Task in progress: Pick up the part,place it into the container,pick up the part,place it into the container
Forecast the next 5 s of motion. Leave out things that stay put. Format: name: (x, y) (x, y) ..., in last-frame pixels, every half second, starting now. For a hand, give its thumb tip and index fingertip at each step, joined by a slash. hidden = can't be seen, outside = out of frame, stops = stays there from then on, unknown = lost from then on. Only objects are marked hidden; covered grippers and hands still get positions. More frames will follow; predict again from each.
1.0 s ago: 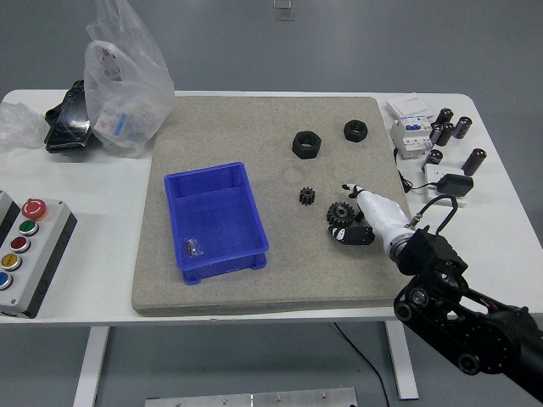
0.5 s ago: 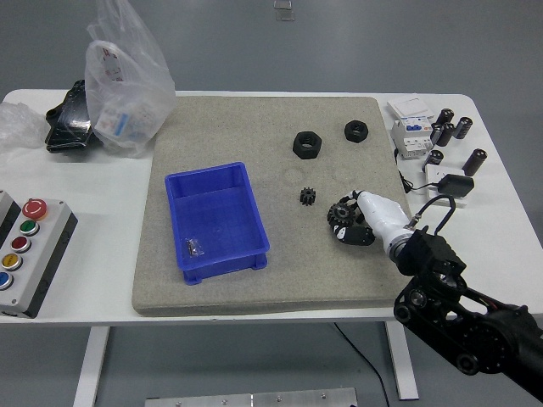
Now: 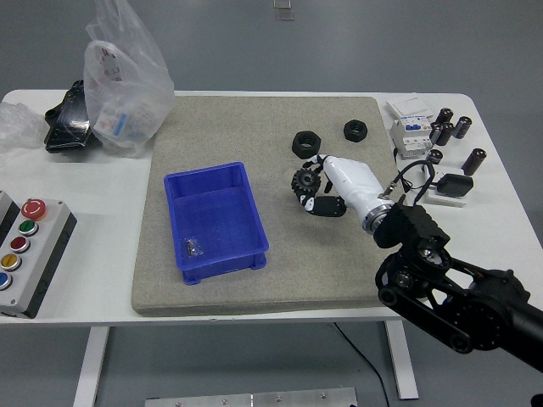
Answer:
large black gear: (305, 182) (233, 192) (214, 241) (196, 264) stops
small black gear: hidden hidden hidden hidden (308, 196) (308, 192) (294, 183) (238, 195) (230, 230) stops
white and black robot hand: (301, 198)/(304, 165) (233, 209)/(227, 174) (242, 207)/(239, 164) (286, 192)/(291, 153) (298, 205)/(301, 181) (304, 199)/(301, 188) (289, 191)/(284, 181) (236, 194)/(228, 179) (232, 181)/(230, 139) (350, 103)/(356, 82) (471, 92)/(477, 78)

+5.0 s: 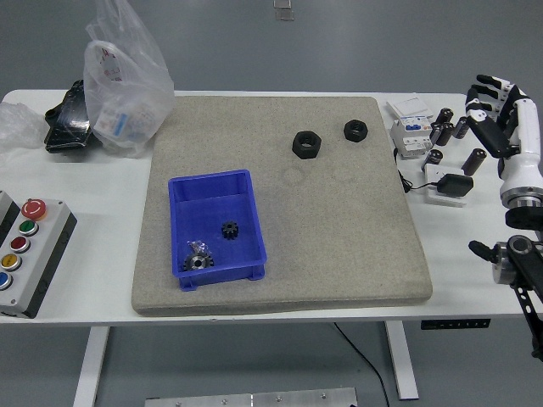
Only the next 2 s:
white and black robot hand: (471, 92)/(477, 78) (530, 105)/(541, 88) (534, 100)/(541, 86) outside (536, 89)/(541, 83)

